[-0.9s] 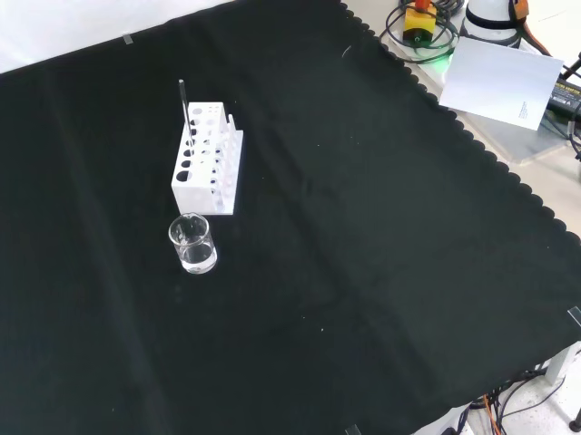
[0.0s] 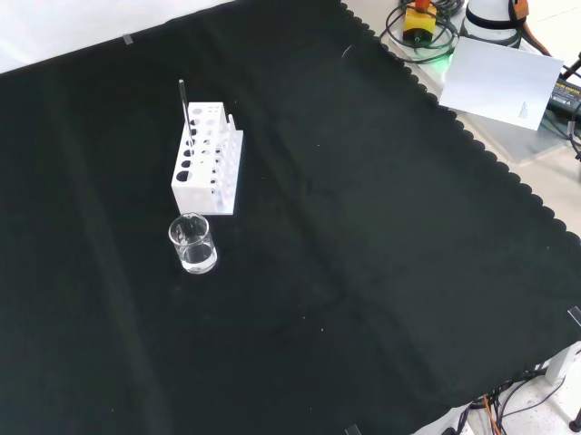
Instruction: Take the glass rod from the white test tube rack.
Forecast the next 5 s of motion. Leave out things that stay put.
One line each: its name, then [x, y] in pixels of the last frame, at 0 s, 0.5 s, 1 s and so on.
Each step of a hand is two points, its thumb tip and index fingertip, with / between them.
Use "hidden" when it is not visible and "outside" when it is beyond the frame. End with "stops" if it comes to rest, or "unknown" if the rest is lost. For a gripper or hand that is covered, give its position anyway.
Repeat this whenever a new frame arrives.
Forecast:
white robot hand: outside outside outside outside outside outside [216, 19]/[158, 5] [205, 31]/[153, 16] [194, 42]/[144, 28] [188, 58]/[142, 47] [189, 68]/[145, 58]

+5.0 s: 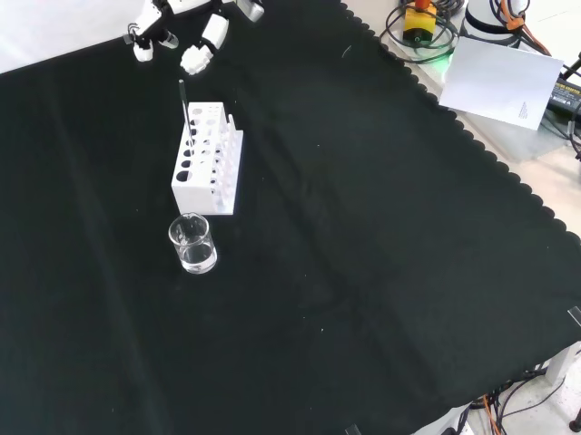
glass rod: [189, 130] [189, 130] [189, 130] [189, 130] [190, 131] [189, 135] [188, 135] [186, 129] [182, 110] [178, 91] [175, 76]
white robot hand: [189, 68]/[145, 58] [196, 78]/[154, 68] [202, 86]/[161, 76] [202, 97]/[168, 89] [202, 101]/[172, 94] [199, 101]/[172, 95] [194, 103]/[170, 98] [185, 97]/[172, 95] [186, 77]/[172, 74] [186, 58]/[172, 54] [186, 43]/[172, 37]

